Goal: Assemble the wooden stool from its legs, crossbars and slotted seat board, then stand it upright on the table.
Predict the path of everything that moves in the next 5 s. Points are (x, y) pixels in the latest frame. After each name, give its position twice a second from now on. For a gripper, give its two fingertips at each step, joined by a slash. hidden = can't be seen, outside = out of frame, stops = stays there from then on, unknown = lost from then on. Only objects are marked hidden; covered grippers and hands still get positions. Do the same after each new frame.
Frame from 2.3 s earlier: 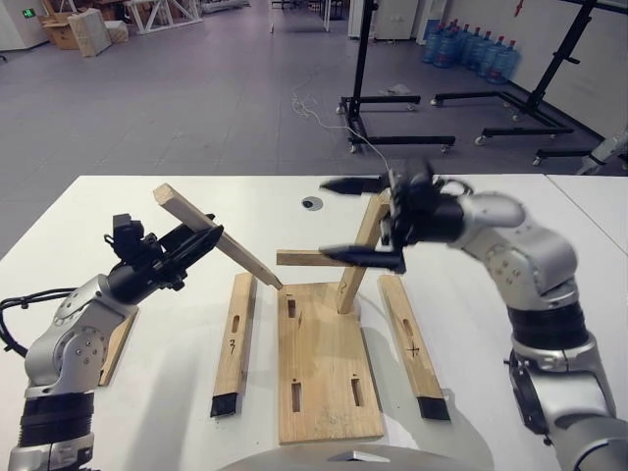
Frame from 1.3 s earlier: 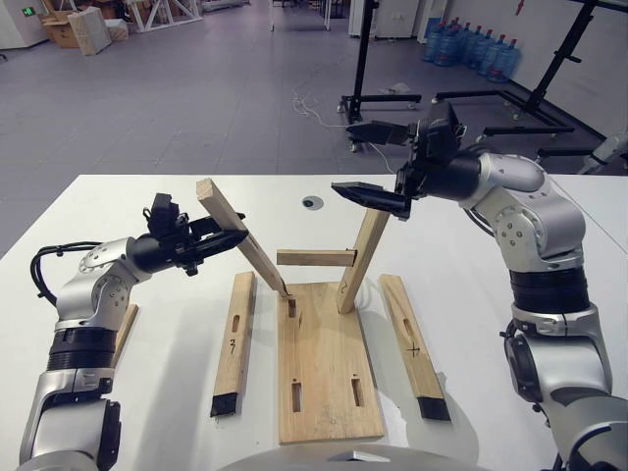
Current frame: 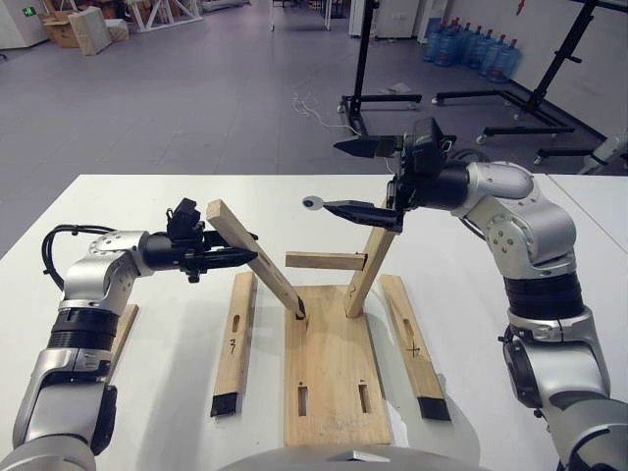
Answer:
wooden stool leg: (257, 259) (256, 260) (255, 262) (252, 261) (250, 261) (250, 261) (250, 259) (257, 258) (264, 259) (271, 262) (280, 266)
wooden leg marked 2: (372, 255) (365, 255) (358, 255) (354, 254) (357, 256) (356, 256) (355, 254) (361, 260) (365, 262) (370, 267) (377, 276)
short wooden crossbar: (326, 261) (319, 261) (312, 262) (307, 261) (307, 264) (306, 264) (306, 263) (311, 264) (315, 266) (319, 270) (326, 276)
slotted wooden seat board: (333, 365) (327, 367) (320, 368) (319, 367) (318, 369) (317, 369) (319, 367) (318, 370) (323, 374) (325, 380) (324, 388)
left gripper: (258, 236)/(258, 255) (259, 240)/(258, 260) (260, 244)/(259, 264) (258, 244)/(256, 264) (257, 243)/(255, 263) (256, 243)/(254, 262) (256, 240)/(254, 258) (264, 240)/(261, 258) (270, 240)/(267, 257) (277, 243)/(274, 258) (287, 248)/(284, 263)
right gripper: (333, 145)/(322, 205) (329, 150)/(319, 210) (325, 155)/(315, 216) (327, 147)/(316, 209) (340, 197)/(339, 254) (351, 179)/(344, 233) (354, 175)/(353, 232) (357, 195)/(357, 255) (360, 196)/(359, 256) (358, 201)/(359, 262) (350, 213)/(355, 275)

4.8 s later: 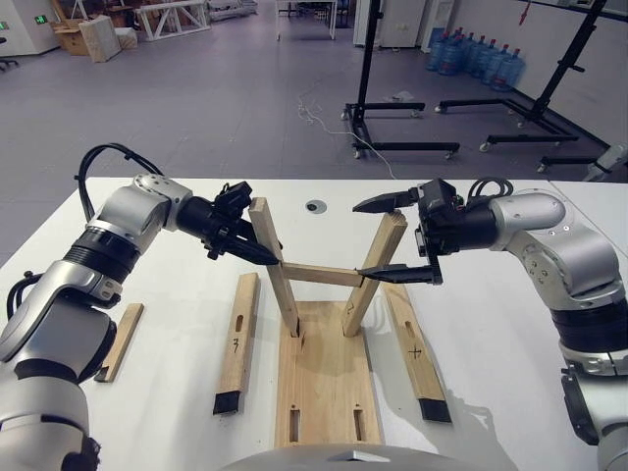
wooden stool leg: (276, 266) (284, 266) (284, 267) (286, 267) (284, 268) (262, 280) (252, 284) (250, 284) (251, 287) (258, 287) (252, 283)
wooden leg marked 2: (374, 274) (380, 278) (379, 278) (379, 277) (377, 276) (362, 277) (353, 280) (352, 279) (356, 282) (359, 282) (354, 279)
short wooden crossbar: (323, 275) (329, 278) (329, 278) (329, 277) (327, 277) (310, 286) (301, 290) (300, 290) (303, 295) (307, 294) (302, 289)
slotted wooden seat board: (325, 387) (323, 390) (323, 390) (323, 389) (324, 389) (321, 396) (312, 396) (312, 396) (314, 396) (318, 396) (307, 392)
wooden leg marked 3: (237, 342) (238, 341) (238, 341) (239, 341) (236, 341) (221, 341) stops
left gripper: (283, 247)/(280, 262) (292, 248)/(287, 265) (291, 249)/(287, 267) (282, 239)/(284, 267) (273, 227)/(276, 280) (279, 302)/(287, 368) (258, 238)/(274, 294) (167, 67)/(209, 96) (286, 163)/(327, 204) (298, 166)/(343, 211) (234, 57)/(281, 78)
right gripper: (352, 209)/(357, 272) (348, 218)/(352, 278) (346, 217)/(349, 277) (347, 216)/(350, 275) (343, 215)/(347, 272) (322, 217)/(327, 276) (318, 219)/(325, 278) (320, 211)/(323, 269) (321, 209)/(323, 269) (323, 209)/(324, 267) (341, 178)/(336, 234)

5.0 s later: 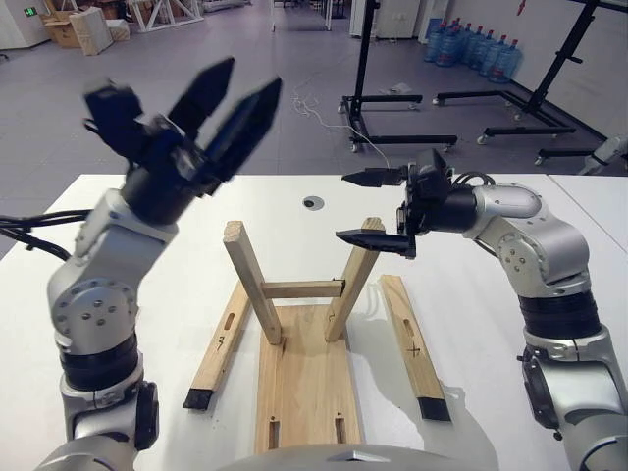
wooden stool leg: (252, 283) (253, 283) (253, 278) (255, 271) (259, 258) (261, 249) (259, 255) stops
wooden leg marked 2: (354, 279) (354, 280) (352, 274) (352, 267) (353, 257) stops
short wooden crossbar: (302, 289) (302, 289) (301, 285) (301, 277) (303, 265) stops
slotted wooden seat board: (307, 392) (307, 392) (307, 385) (307, 376) (306, 362) (306, 352) (310, 357) stops
short wooden crossbar with black tip: hidden (115, 344) (114, 345) (114, 345) hidden hidden (112, 347) (116, 345) (115, 345) (119, 344) (135, 282)
left gripper: (234, 57)/(281, 78) (176, 233)/(199, 258) (244, 228)/(263, 264) (286, 219)/(303, 260) (289, 203)/(306, 244) (266, 185)/(287, 222) (143, 197)/(182, 216) (72, 336)/(122, 333) (97, 346)/(136, 347) (110, 342)/(133, 344) (125, 283)/(146, 285)
right gripper: (341, 178)/(336, 234) (373, 204)/(368, 243) (340, 205)/(334, 247) (322, 202)/(315, 244) (329, 194)/(319, 232) (344, 183)/(331, 218) (388, 170)/(372, 196) (398, 177)/(376, 190) (392, 181)/(370, 194) (392, 179)/(370, 194) (392, 163)/(386, 177)

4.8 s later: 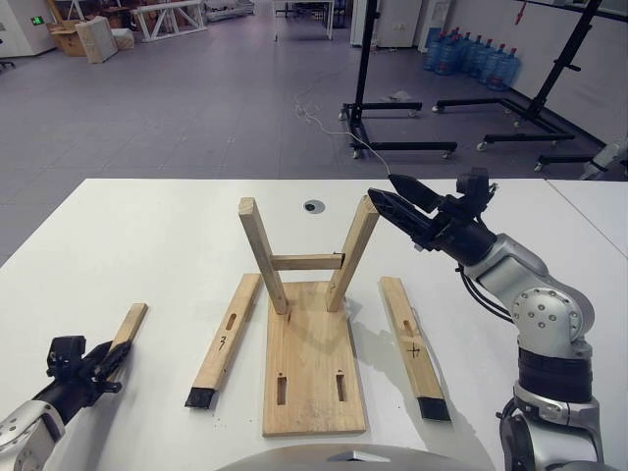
wooden leg marked 4: (413, 347) (409, 345) (411, 345) (411, 345) (411, 345) (412, 346) (411, 346) (410, 345) (410, 337) stops
short wooden crossbar with black tip: (123, 342) (154, 190) (267, 167) (275, 170) (281, 168) (323, 145) (409, 265) (428, 308) (433, 306) (436, 301) (436, 295)
left gripper: (114, 340)/(132, 341) (141, 196)/(167, 199) (255, 162)/(274, 182) (265, 163)/(282, 184) (271, 162)/(288, 183) (257, 168)/(282, 192) (166, 171)/(208, 187) (151, 159)/(194, 176) (163, 155)/(205, 174) (174, 154)/(214, 174) (184, 156)/(223, 176)
right gripper: (389, 175)/(368, 189) (397, 146)/(413, 158) (296, 140)/(292, 135) (291, 136)/(288, 130) (291, 135)/(287, 129) (339, 111)/(334, 107) (413, 238)/(408, 236) (433, 283)/(425, 282) (440, 282)/(431, 281) (444, 278)/(436, 276) (444, 273)/(436, 272)

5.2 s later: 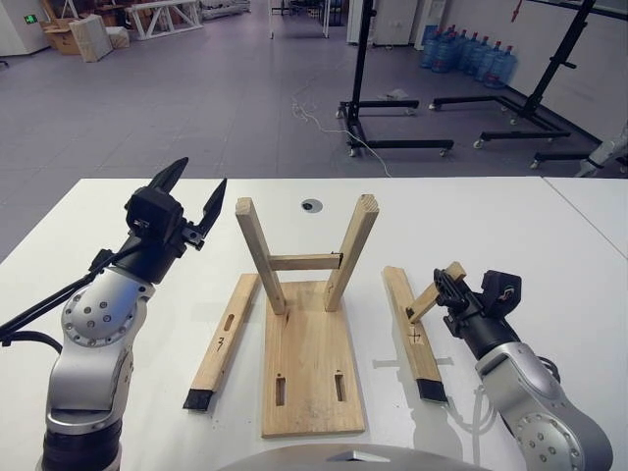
wooden leg marked 4: (414, 333) (418, 321) (420, 315) (422, 308) (424, 306) (425, 307) (425, 307) (423, 306) (421, 307) (436, 183) (366, 174)
short wooden crossbar with black tip: (436, 292) (425, 283) (428, 276) (431, 269) (434, 266) (435, 269) (432, 270) (430, 270) (430, 270) (484, 157) (445, 141)
left gripper: (188, 157)/(227, 178) (185, 162)/(224, 182) (177, 160)/(216, 178) (168, 157)/(209, 175) (161, 156)/(202, 174) (163, 160)/(204, 176) (161, 177)/(201, 190) (164, 186)/(204, 198) (174, 186)/(212, 199) (163, 152)/(194, 157) (230, 201)/(245, 220)
right gripper: (443, 271)/(435, 270) (428, 263)/(419, 262) (433, 236)/(418, 237) (439, 210)/(417, 212) (444, 176)/(418, 178) (440, 181)/(416, 181) (473, 257)/(443, 254) (478, 304)/(447, 303) (450, 311)/(424, 314) (447, 207)/(428, 208) (393, 208)/(383, 221)

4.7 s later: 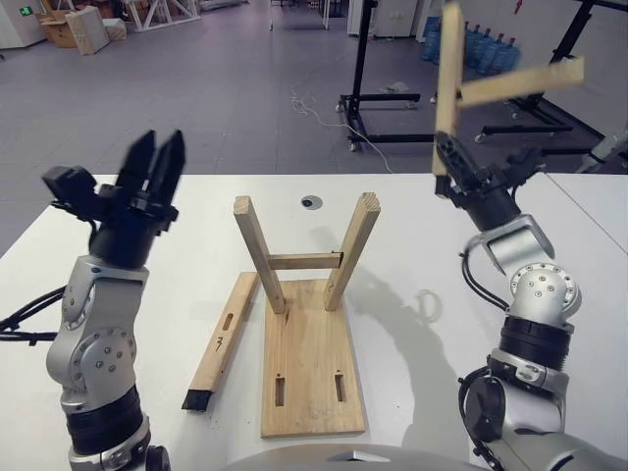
wooden stool leg: (259, 254) (260, 255) (260, 255) (260, 255) (260, 255) (260, 255) (260, 255) (259, 251) (258, 245) (260, 240) (262, 235)
wooden leg marked 2: (351, 251) (351, 252) (351, 252) (351, 252) (351, 252) (351, 252) (351, 252) (349, 248) (345, 241) (346, 236) (346, 232)
short wooden crossbar: (305, 261) (305, 262) (305, 262) (305, 262) (305, 262) (305, 262) (305, 262) (303, 257) (301, 250) (303, 246) (304, 241)
slotted wooden seat board: (310, 356) (311, 357) (311, 357) (311, 357) (311, 357) (311, 357) (311, 357) (311, 352) (310, 343) (310, 338) (310, 332)
wooden leg marked 4: (447, 100) (311, 223) (297, 274) (295, 282) (270, 273) (250, 297) (238, 328) (246, 333) (251, 330) (252, 335) (252, 340)
short wooden crossbar with black tip: (520, 82) (394, 180) (358, 224) (350, 233) (317, 233) (305, 270) (302, 312) (309, 324) (315, 326) (318, 331) (320, 336)
left gripper: (153, 130)/(180, 129) (281, 249)/(289, 282) (281, 240)/(286, 260) (278, 242)/(284, 255) (255, 237)/(264, 247) (243, 260)/(251, 278) (239, 289)/(245, 316) (251, 297)/(256, 327) (254, 297)/(259, 331) (234, 298)/(244, 335) (215, 299)/(229, 339)
right gripper: (452, 136)/(437, 133) (353, 255)/(346, 280) (337, 286)/(332, 315) (332, 289)/(327, 319) (330, 295)/(332, 327) (366, 270)/(368, 298) (402, 244)/(403, 269) (397, 245)/(394, 269) (389, 245)/(383, 268) stops

